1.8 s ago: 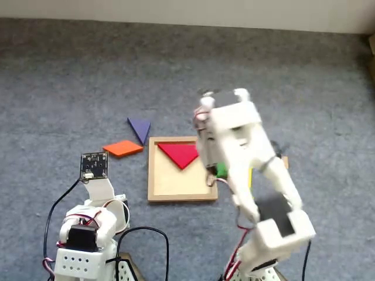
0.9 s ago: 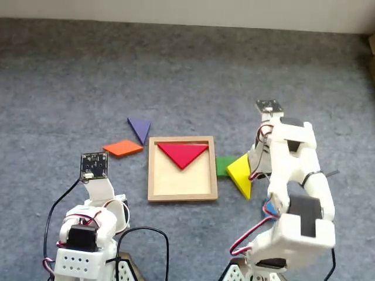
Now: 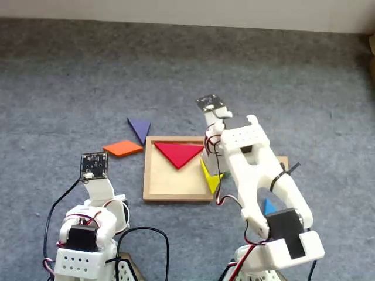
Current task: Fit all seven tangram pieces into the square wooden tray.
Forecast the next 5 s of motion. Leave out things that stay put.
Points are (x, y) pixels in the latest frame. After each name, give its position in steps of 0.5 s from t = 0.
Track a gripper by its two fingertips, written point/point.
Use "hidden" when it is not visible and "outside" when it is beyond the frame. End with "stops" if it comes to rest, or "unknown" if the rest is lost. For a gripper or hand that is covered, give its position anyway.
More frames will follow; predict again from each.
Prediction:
large yellow triangle: (213, 171) (215, 169) (204, 171) (198, 174) (197, 173) (195, 167) stops
green square: hidden (222, 166) (222, 166) (222, 166) hidden hidden (222, 166) (221, 162) (221, 162) (239, 160) (238, 160)
right gripper: (214, 172)/(220, 170) (236, 162)/(242, 161) (214, 164)/(221, 162) (206, 156)/(213, 154) (191, 169)/(197, 167) (185, 165)/(191, 163) (210, 162)/(225, 160) (215, 166)/(231, 162) (214, 164)/(231, 162) (230, 163)/(249, 160) (225, 162)/(249, 158)

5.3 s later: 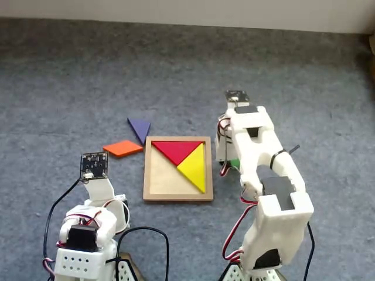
green square: (238, 159) hidden (178, 163) (172, 166) hidden (176, 180) stops
small tan triangle: hidden (281, 163) (281, 163) (281, 163) (281, 163) (281, 163) hidden hidden hidden (249, 164) (244, 172)
right gripper: (226, 162)/(247, 157) (213, 158)/(232, 151) (187, 166)/(202, 156) (167, 176)/(181, 163) (167, 184)/(181, 169) (179, 181)/(194, 168) (226, 168)/(243, 163) (261, 160)/(279, 162) (270, 159)/(287, 162) (240, 165)/(254, 162) (234, 175)/(248, 167)

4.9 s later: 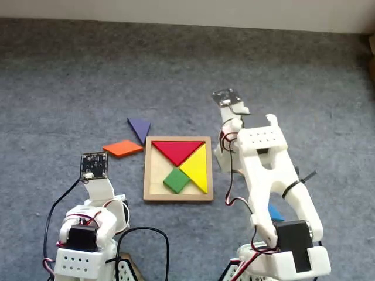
right gripper: (233, 174)/(248, 167) (237, 181)/(250, 170) (236, 176)/(250, 166) (235, 176)/(249, 167) (234, 176)/(248, 169) (233, 177)/(248, 170) (232, 177)/(247, 171) (231, 174)/(246, 169) (218, 176)/(228, 167) (196, 188)/(202, 177) (192, 192)/(195, 180)

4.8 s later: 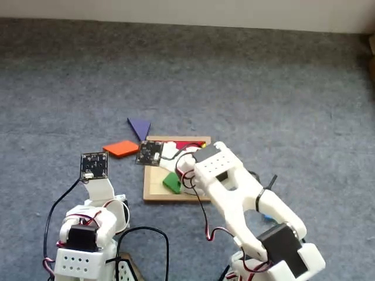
small blue triangle: (272, 211) (272, 211) hidden (272, 211) hidden (272, 211) (272, 211) (270, 210) (270, 210) (259, 199) hidden
right gripper: (192, 191)/(195, 179) (193, 194)/(194, 181) (195, 196)/(196, 180) (208, 193)/(213, 176) (234, 196)/(249, 191) (252, 199)/(275, 203) (252, 212)/(279, 214) (258, 214)/(279, 211) (261, 214)/(278, 208) (251, 204)/(267, 198) (222, 191)/(235, 182)

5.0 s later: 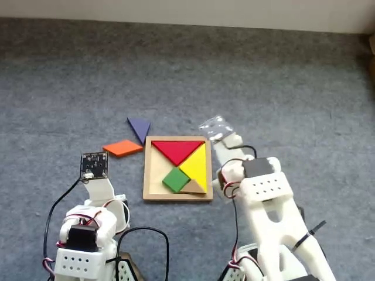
small blue triangle: hidden hidden (172, 160) hidden hidden hidden (173, 176) (173, 175) (172, 174) (163, 167) (158, 164)
right gripper: (222, 191)/(235, 182) (195, 180)/(197, 167) (180, 169)/(176, 156) (178, 179)/(174, 165) (179, 181)/(176, 169) (181, 179)/(183, 171) (183, 177)/(189, 172) (174, 168)/(179, 163) (176, 171)/(182, 166) (172, 175)/(178, 169) (167, 168)/(173, 163)

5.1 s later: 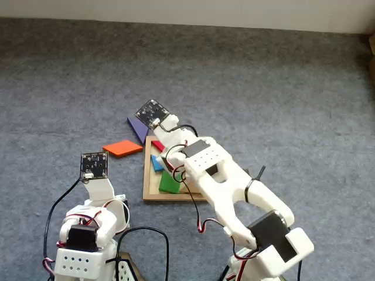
right gripper: (167, 167)/(173, 162) (161, 181)/(168, 174) (154, 183)/(166, 167) (156, 180)/(166, 164) (160, 178)/(163, 163) (164, 176)/(161, 162) (167, 174)/(158, 161) (164, 174)/(155, 162) (177, 175)/(171, 165) (213, 177)/(213, 172) (249, 180)/(255, 179)

